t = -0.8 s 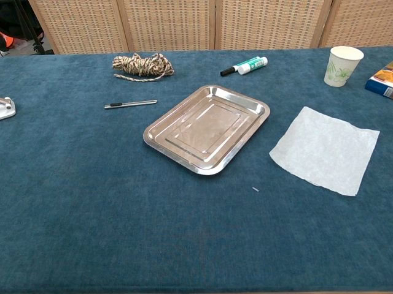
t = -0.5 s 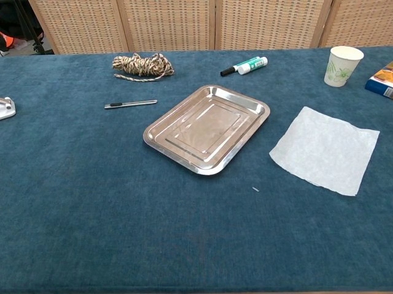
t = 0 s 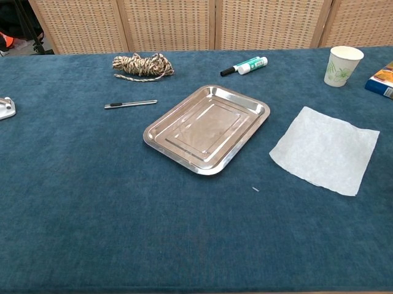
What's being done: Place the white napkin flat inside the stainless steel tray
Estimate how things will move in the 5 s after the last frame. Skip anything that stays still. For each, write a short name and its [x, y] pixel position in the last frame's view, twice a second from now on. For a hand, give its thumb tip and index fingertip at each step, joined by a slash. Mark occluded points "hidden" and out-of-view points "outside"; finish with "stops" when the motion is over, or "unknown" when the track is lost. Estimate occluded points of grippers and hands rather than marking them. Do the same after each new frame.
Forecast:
white napkin: [327, 149] [327, 149] [327, 149] [327, 149] [327, 149] [332, 152] [308, 126] [262, 107] [234, 112] [223, 115] [213, 115]
five-fingered robot hand: outside [312, 146]/[286, 117] [287, 150]/[266, 131] [279, 155]/[261, 139] [283, 159]/[266, 146] [284, 156]/[277, 150] [266, 116]/[260, 110] [223, 97]/[218, 91] [190, 113]/[185, 107] [179, 116]/[174, 108] [177, 125]/[164, 108]

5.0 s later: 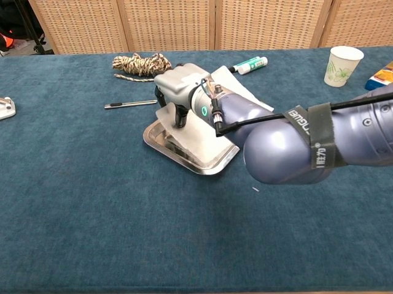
white napkin: [213, 115] [209, 124] [208, 126] [208, 126] [208, 126] [208, 126] [209, 127] [208, 127] [206, 127] stops
five-fingered robot hand: [177, 125]/[164, 108] [168, 125]/[140, 73] [186, 87]/[170, 86] [246, 95]/[233, 113] [257, 105]/[244, 123] [256, 112]/[242, 127] [256, 115]/[244, 130] [255, 114]/[244, 127] [252, 111]/[243, 124] [249, 109]/[239, 122] [241, 95]/[230, 108]

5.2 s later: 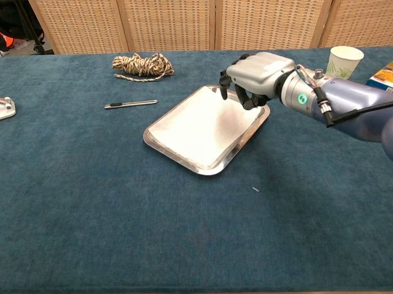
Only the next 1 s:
five-fingered robot hand: [237, 86]/[225, 99] [283, 92]/[254, 37] [392, 66]/[368, 16]

